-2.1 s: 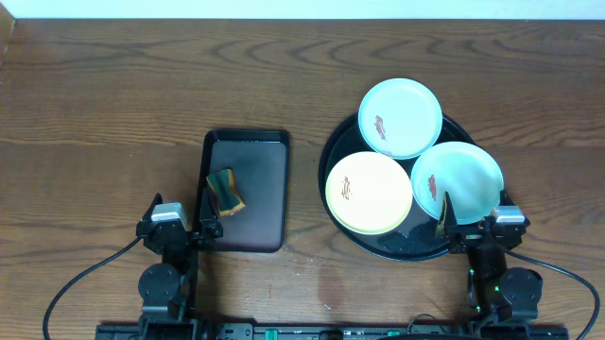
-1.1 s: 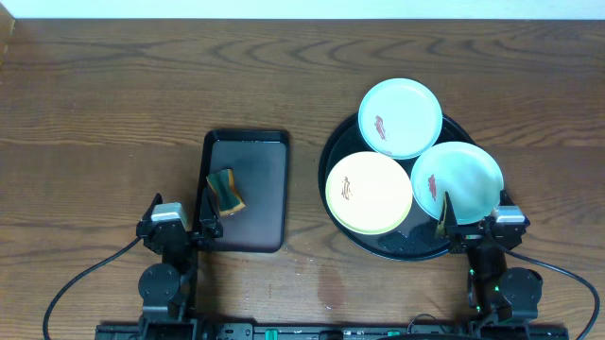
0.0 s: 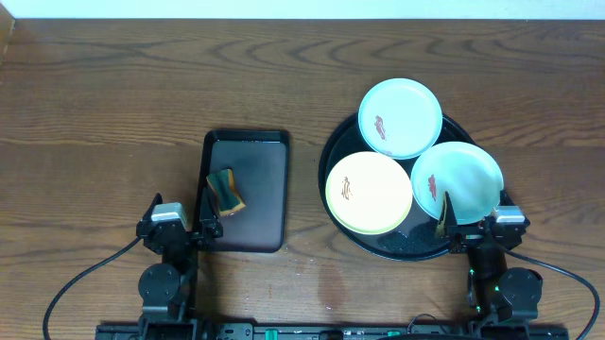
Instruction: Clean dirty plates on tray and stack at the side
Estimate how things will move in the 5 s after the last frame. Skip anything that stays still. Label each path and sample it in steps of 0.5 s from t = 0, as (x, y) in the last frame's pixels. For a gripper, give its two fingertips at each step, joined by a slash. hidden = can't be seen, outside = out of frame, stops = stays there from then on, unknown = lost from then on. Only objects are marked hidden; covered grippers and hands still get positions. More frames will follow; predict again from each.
robot's left gripper: (160, 197)/(203, 191) (160, 197)/(203, 191) (203, 183)/(237, 192) (203, 179)/(241, 189) (223, 191)/(257, 179) (202, 190)/(242, 177) (208, 193)/(243, 179) (206, 202)/(241, 187) (212, 211)/(245, 198) (218, 206)/(239, 197) (222, 210)/(242, 201)

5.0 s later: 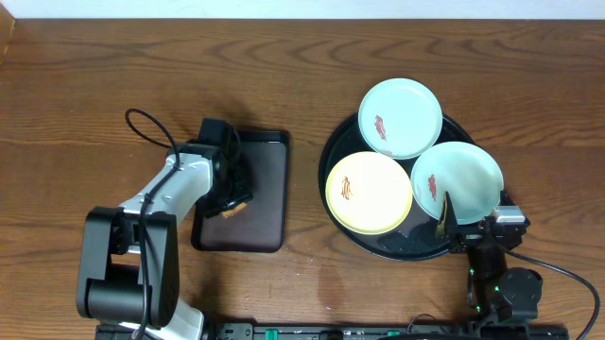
yellow and green sponge: (229, 194) (233, 189) (231, 177) (231, 176) (233, 177) (232, 176) (232, 176) (232, 175) (233, 174) (234, 172) (239, 182)
robot's left gripper: (221, 210)/(243, 201) (238, 199)/(244, 196) (218, 174)/(250, 159) (226, 167)/(228, 166) (212, 194)/(242, 182) (209, 179)/(235, 168) (215, 178)/(236, 169) (226, 175)/(228, 175) (219, 153)/(221, 152) (230, 185)/(232, 184) (235, 162)/(237, 162)

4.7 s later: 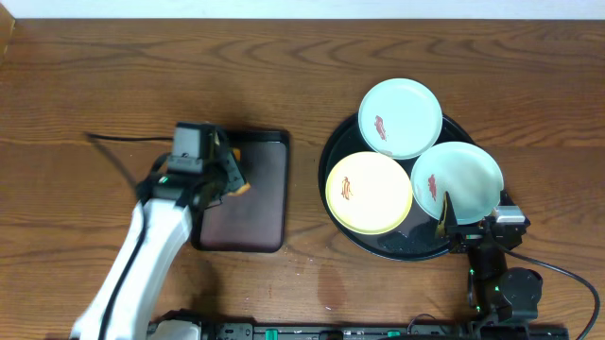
yellow and green sponge: (234, 172) (242, 188) (246, 168) (240, 147) (240, 147) (241, 152) stops
robot's left gripper: (229, 172)/(231, 171) (242, 193)/(244, 192) (236, 154)/(238, 154) (236, 152)/(238, 151) (235, 153)/(236, 152) (249, 156)/(249, 154) (239, 151)/(239, 149) stops

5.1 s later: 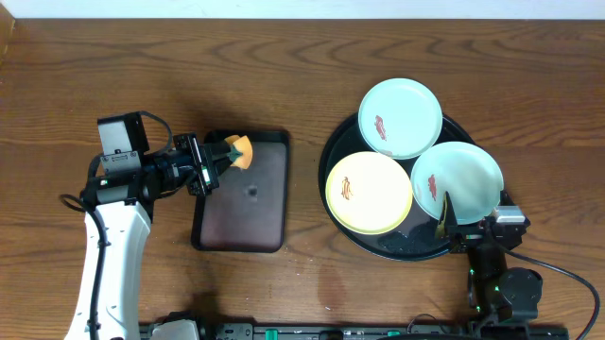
yellow and green sponge: (238, 152) (237, 151) (231, 161) (237, 134) (251, 163) (260, 141) (253, 142) (258, 161) (249, 159) (275, 154) (333, 167)
robot's left gripper: (241, 151)/(240, 149) (240, 151)/(240, 149) (237, 151)/(236, 149) (235, 147)/(235, 145) (250, 166)/(250, 164) (261, 147)/(261, 144) (256, 141)/(256, 139) (260, 154)/(260, 152) (241, 180)/(242, 178) (263, 129)/(265, 128) (339, 171)/(342, 170)

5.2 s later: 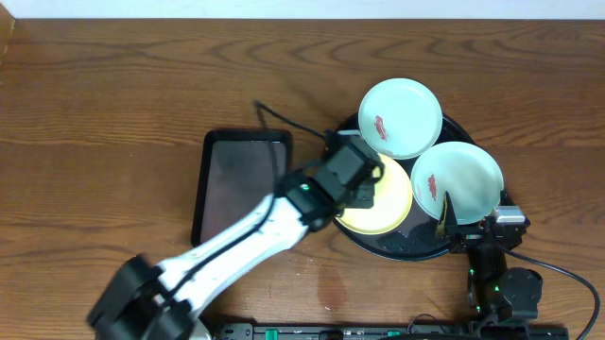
robot's left gripper: (357, 180)/(360, 180) (369, 175)/(376, 175) (361, 171)/(393, 171) (261, 160)/(302, 152) (256, 173)/(297, 165) (261, 182)/(300, 176) (265, 187)/(304, 181) (266, 187)/(304, 181) (266, 187)/(304, 181) (277, 187)/(315, 181) (282, 187)/(320, 181)
robot's right gripper: (447, 193)/(499, 193) (447, 193)/(500, 193) (443, 191)/(493, 188) (422, 207)/(469, 180) (427, 154)/(476, 132) (409, 135)/(418, 133) (396, 163)/(407, 161) (397, 171)/(408, 168) (400, 177)/(406, 174) stops

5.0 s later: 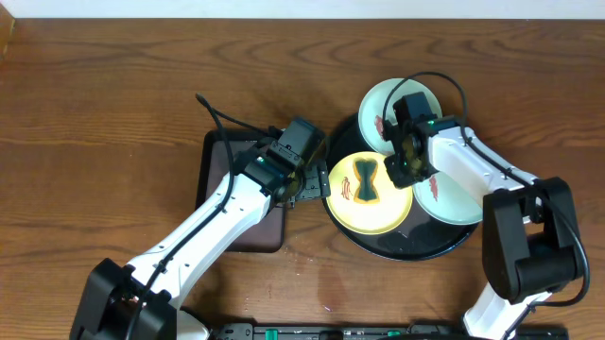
yellow and green sponge: (366, 180) (366, 180) (366, 180) (366, 180) (366, 180) (366, 181) (365, 181) (365, 181) (348, 188) (346, 177) (358, 184)
robot's left gripper: (282, 187)/(320, 181) (297, 183)/(316, 181) (327, 177)/(349, 175) (345, 167)/(369, 166) (354, 172)/(377, 171) (355, 178)/(379, 178) (353, 182)/(371, 182) (359, 183)/(366, 183) (338, 190)/(340, 190) (347, 161)/(349, 161) (356, 181)/(358, 181)

